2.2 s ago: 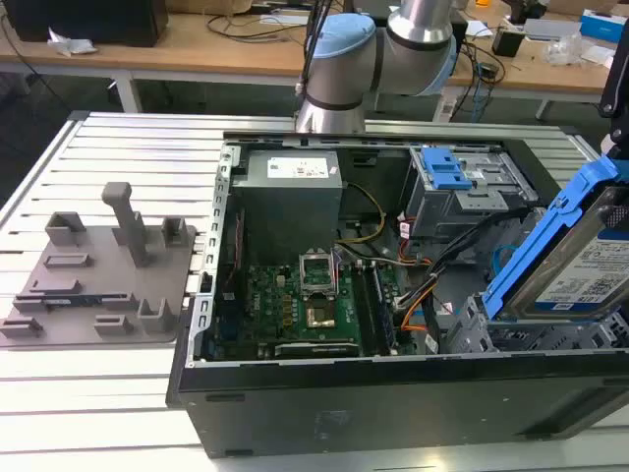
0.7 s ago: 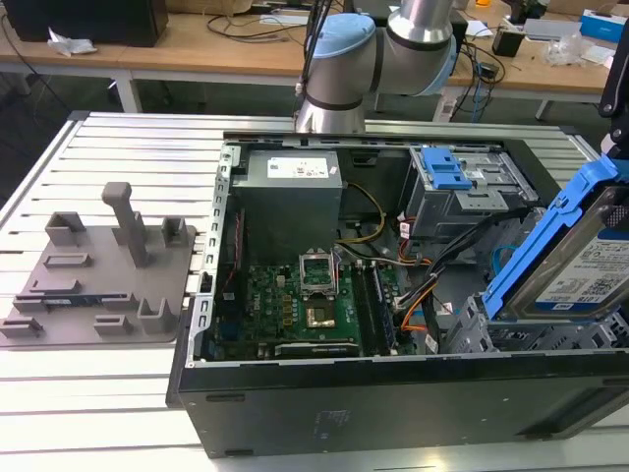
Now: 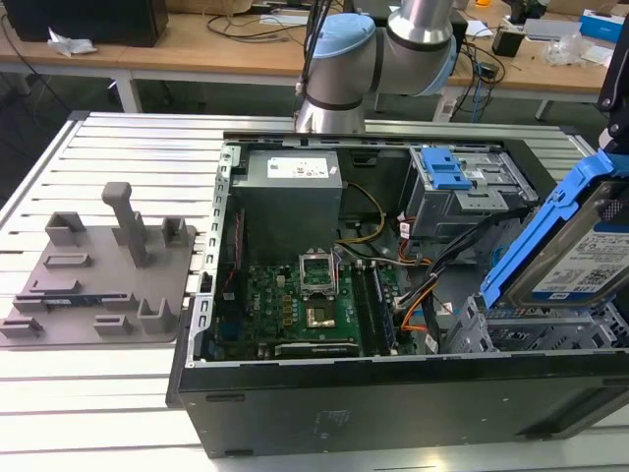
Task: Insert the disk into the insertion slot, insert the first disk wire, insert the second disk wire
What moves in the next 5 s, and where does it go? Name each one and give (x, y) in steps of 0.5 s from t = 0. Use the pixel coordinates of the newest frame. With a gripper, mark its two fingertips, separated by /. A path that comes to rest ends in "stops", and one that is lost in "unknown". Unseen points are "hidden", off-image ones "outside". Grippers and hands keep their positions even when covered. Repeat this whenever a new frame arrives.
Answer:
hard disk in blue caddy: (590, 237) (589, 234) (590, 233) (593, 234) (593, 234) (592, 232) (592, 230) (588, 227) (583, 226) (581, 230) (579, 234)
gripper: (594, 190)/(615, 219) (592, 186)/(613, 215) (592, 187)/(613, 216) (595, 187)/(616, 216) (596, 188)/(617, 217) (595, 188)/(616, 217) (593, 185)/(613, 213) (587, 178)/(607, 206) (584, 180)/(603, 206) (581, 186)/(600, 212) (581, 189)/(600, 215)

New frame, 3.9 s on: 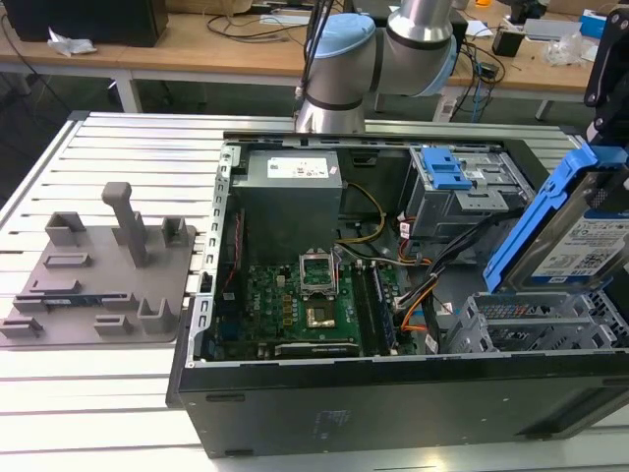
hard disk in blue caddy: (584, 225) (582, 229) (579, 233) (577, 237) (575, 242) (572, 246) (569, 252) (564, 261) (561, 266) (552, 278) (537, 298)
gripper: (584, 179)/(603, 206) (582, 184)/(600, 211) (581, 188)/(600, 215) (580, 192)/(598, 218) (577, 196)/(594, 223) (574, 201)/(591, 228) (572, 207)/(589, 233) (568, 212)/(585, 239) (562, 221)/(578, 248) (556, 230)/(571, 256) (547, 243)/(561, 269)

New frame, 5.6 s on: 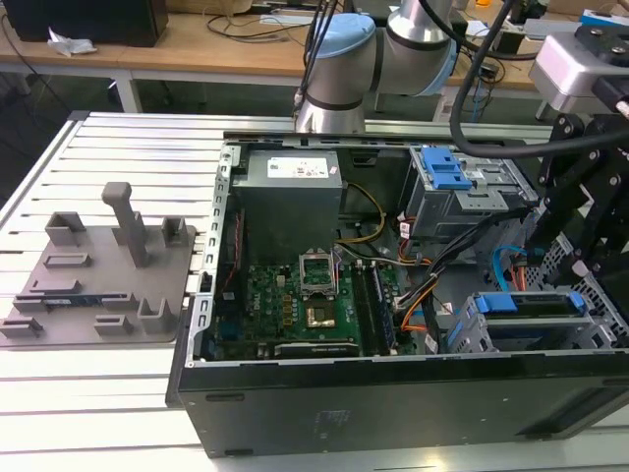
gripper: (540, 242)/(561, 282) (541, 243)/(561, 282) (541, 243)/(562, 283) (541, 244)/(562, 283) (541, 244)/(562, 284) (541, 244)/(562, 283) (538, 241)/(560, 277) (541, 249)/(566, 283) (535, 250)/(558, 281) (526, 238)/(541, 257) (522, 219)/(535, 233)

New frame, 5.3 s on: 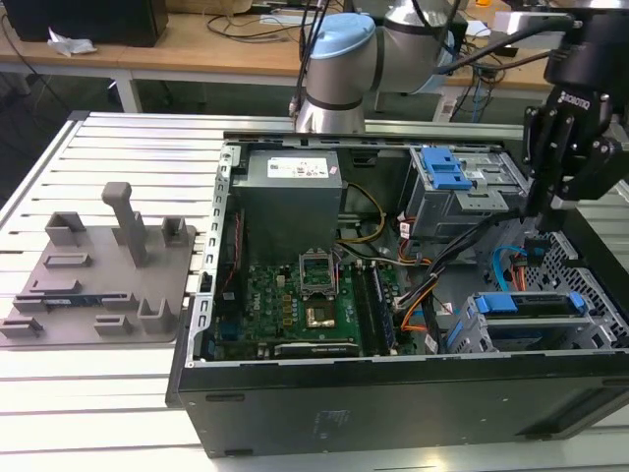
gripper: (535, 217)/(548, 230) (548, 220)/(561, 232) (543, 223)/(556, 236) (540, 229)/(553, 241) (538, 232)/(549, 244) (535, 233)/(546, 245) (533, 233)/(544, 245) (533, 237)/(544, 248) (533, 237)/(544, 248) (533, 238)/(544, 249) (536, 243)/(539, 246)

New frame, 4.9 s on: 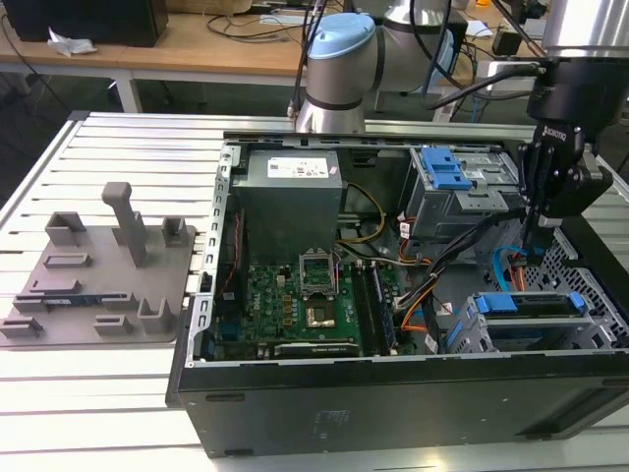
gripper: (535, 241)/(540, 247) (536, 243)/(539, 246) (537, 241)/(540, 244) (539, 238)/(542, 241) (543, 238)/(546, 242) (547, 244)/(550, 248) (549, 250)/(552, 254) (551, 254)/(553, 259) (548, 257)/(551, 262) (557, 260)/(560, 266) (557, 255)/(559, 260)

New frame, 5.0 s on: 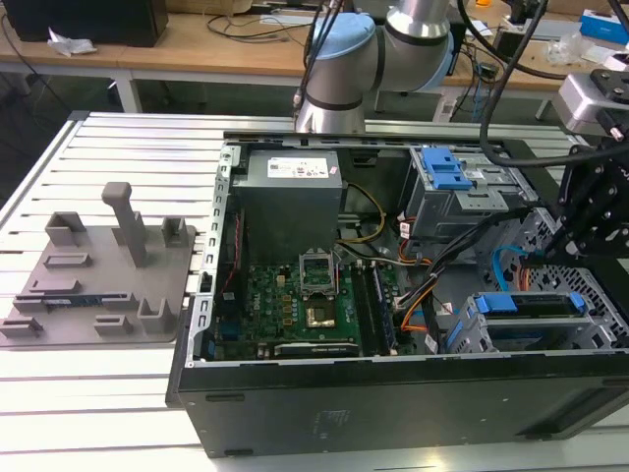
gripper: (557, 255)/(559, 260) (556, 253)/(558, 259) (556, 253)/(558, 259) (556, 255)/(559, 260) (558, 258)/(560, 263) (561, 265)/(564, 270) (562, 271)/(565, 277) (562, 272)/(565, 278) (562, 272)/(565, 278) (561, 273)/(564, 279) (563, 278)/(565, 284)

